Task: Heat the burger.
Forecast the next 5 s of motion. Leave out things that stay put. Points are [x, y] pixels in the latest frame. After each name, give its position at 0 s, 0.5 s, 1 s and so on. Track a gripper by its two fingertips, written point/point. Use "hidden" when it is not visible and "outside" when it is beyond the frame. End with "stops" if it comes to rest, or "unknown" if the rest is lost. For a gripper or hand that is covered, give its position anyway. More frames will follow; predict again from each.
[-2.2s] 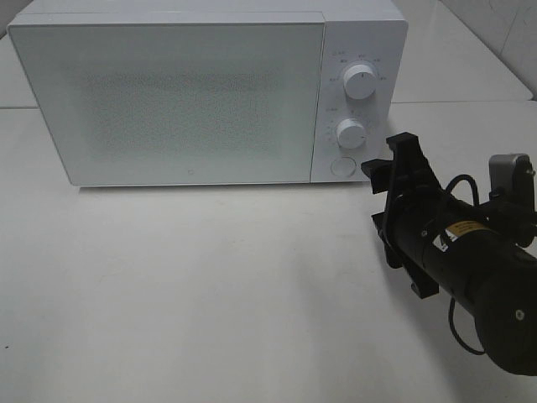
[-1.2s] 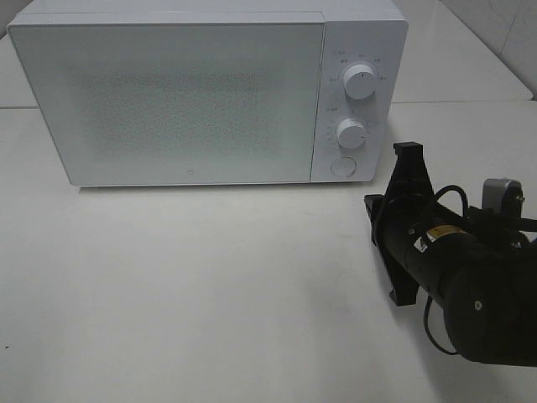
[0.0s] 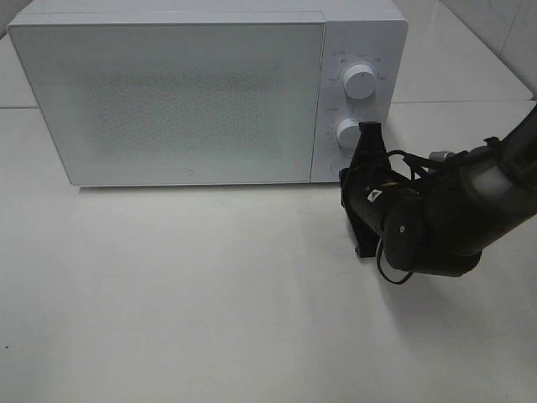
white microwave door: [175, 103] [175, 103] [175, 103] [175, 103] [162, 125] [126, 168] [90, 189] [85, 191] stops
right gripper: [342, 172]/[344, 177] [338, 166]/[340, 171] [344, 165]/[345, 170] [341, 163]/[342, 168] [340, 163]/[341, 168] [341, 163]/[342, 168] [345, 166]/[346, 171] [356, 183]/[358, 188] [357, 207]/[356, 215] [359, 228]/[345, 245] [368, 222]/[348, 248]

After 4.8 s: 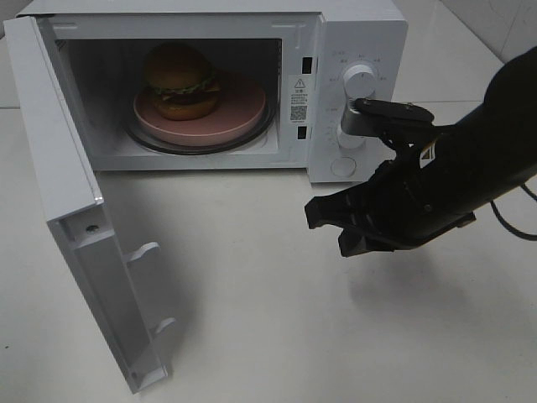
right gripper: [369, 225]/[342, 250] [365, 217]/[356, 244] [374, 213]/[373, 242] [392, 211]/[376, 235] [341, 187]/[328, 206] [285, 166]/[278, 183] [250, 154]/[246, 172] [226, 144]/[223, 170] [213, 134]/[209, 167] [211, 134]/[207, 156] [217, 142]/[214, 156]

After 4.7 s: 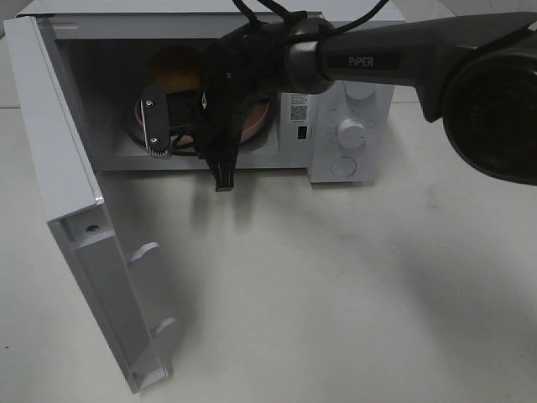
pink plate: [202, 112] [208, 120] [207, 131] [207, 131] [230, 140] [272, 157] [314, 174] [379, 176] [451, 176] [523, 175] hidden
burger: [184, 85] [185, 96] [181, 109] [179, 107] [198, 118] [238, 128] [279, 138] [353, 137] [435, 132] [517, 128] hidden
right gripper: [211, 137]/[208, 151] [221, 145]/[217, 160] [227, 158]/[223, 173] [244, 156]/[241, 170] [279, 164]/[276, 176] [332, 181]/[328, 194] [384, 199]/[381, 211] outside outside outside outside

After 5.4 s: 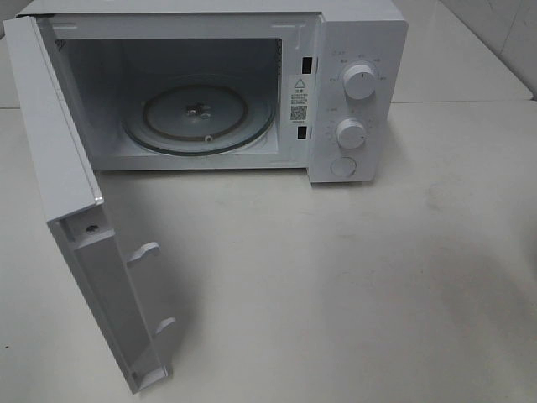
right gripper: outside outside outside [535, 273]/[535, 286] [535, 280]/[535, 294] [530, 294]/[529, 308] [520, 307]/[516, 321] [517, 311]/[507, 333] [522, 298]/[498, 332] [533, 273]/[504, 306] [535, 259]/[508, 294]

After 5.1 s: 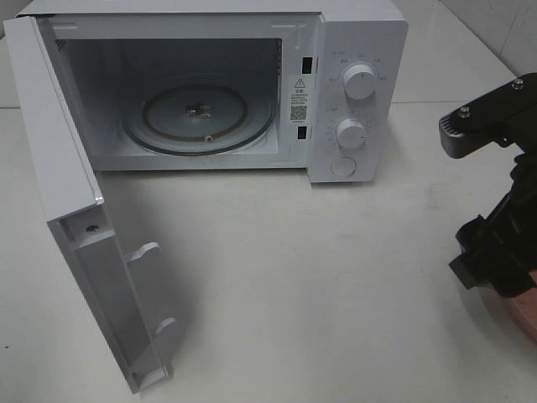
right gripper: [535, 256]/[509, 292] [535, 252]/[522, 290] outside outside outside outside outside outside outside outside outside

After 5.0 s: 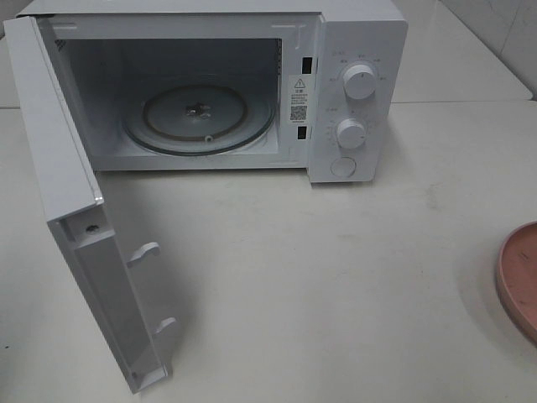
white microwave door: [83, 191] [83, 191] [83, 191] [83, 191] [94, 188] [105, 185] [152, 148] [171, 118] [173, 109] [174, 106] [175, 103]
left gripper: outside outside outside outside outside [48, 123]/[51, 130] [124, 118]/[128, 125] [173, 93]/[178, 99] [190, 92]/[195, 98] [201, 98]/[207, 104] [210, 103]/[216, 108]

